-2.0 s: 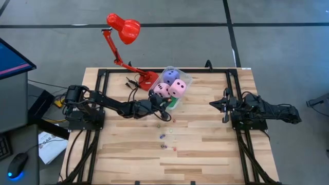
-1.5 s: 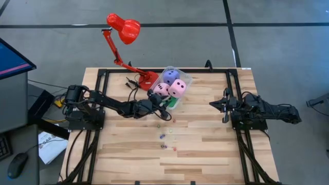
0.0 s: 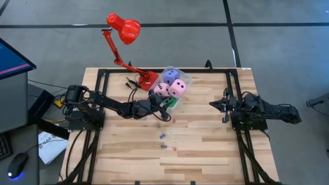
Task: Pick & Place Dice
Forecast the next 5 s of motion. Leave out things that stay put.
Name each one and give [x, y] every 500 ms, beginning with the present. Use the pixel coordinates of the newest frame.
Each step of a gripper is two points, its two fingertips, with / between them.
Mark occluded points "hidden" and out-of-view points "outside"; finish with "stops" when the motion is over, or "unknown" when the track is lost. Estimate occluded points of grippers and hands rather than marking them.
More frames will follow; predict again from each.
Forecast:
left gripper: [170, 97]/[173, 101] [170, 99]/[173, 104] [173, 106]/[175, 113] [173, 117]/[174, 123] [170, 122]/[171, 127] [167, 126]/[168, 132] [163, 127]/[166, 133] [154, 130]/[156, 135] [151, 125]/[154, 130] [153, 125]/[156, 130] [156, 125]/[158, 130]

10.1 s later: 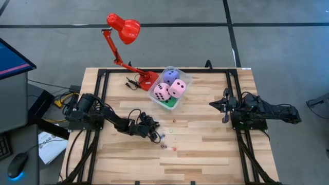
small teal die: [159, 124] [161, 121] [160, 103] [160, 96] [159, 93] hidden hidden hidden hidden hidden hidden
left gripper: [159, 122]/[160, 125] [161, 119]/[162, 122] [160, 101]/[162, 104] [159, 94]/[161, 97] [158, 91]/[161, 95] [160, 93]/[163, 98] [161, 101]/[163, 105] [161, 115]/[162, 118] [161, 116]/[162, 121] [161, 111]/[163, 121] [160, 109]/[163, 122]

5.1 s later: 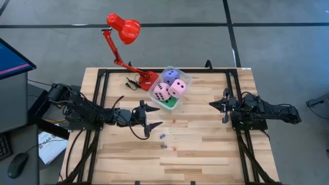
left gripper: [160, 109]/[163, 122] [161, 114]/[163, 127] [161, 119]/[163, 131] [161, 120]/[163, 132] [161, 120]/[163, 132] [161, 120]/[163, 132] [161, 124]/[163, 135] [160, 127]/[162, 138] [160, 131]/[162, 141] stops
right gripper: [209, 103]/[209, 104] [209, 105]/[209, 106] [208, 107]/[208, 108] [208, 104]/[208, 105] [208, 99]/[208, 100] [208, 95]/[208, 96] stops

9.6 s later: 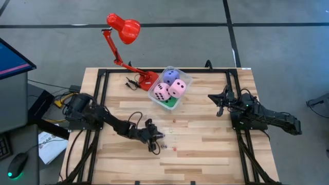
small blue die: [162, 135] [163, 109] [164, 99] hidden hidden hidden hidden hidden hidden hidden hidden
left gripper: [163, 134]/[163, 137] [164, 108]/[166, 111] [165, 98]/[167, 101] [164, 95]/[168, 101] [154, 98]/[156, 101] [150, 100]/[151, 103] [146, 102]/[146, 105] [142, 104]/[142, 107] [139, 105]/[139, 108] [135, 106]/[136, 108] [134, 106]/[134, 109]

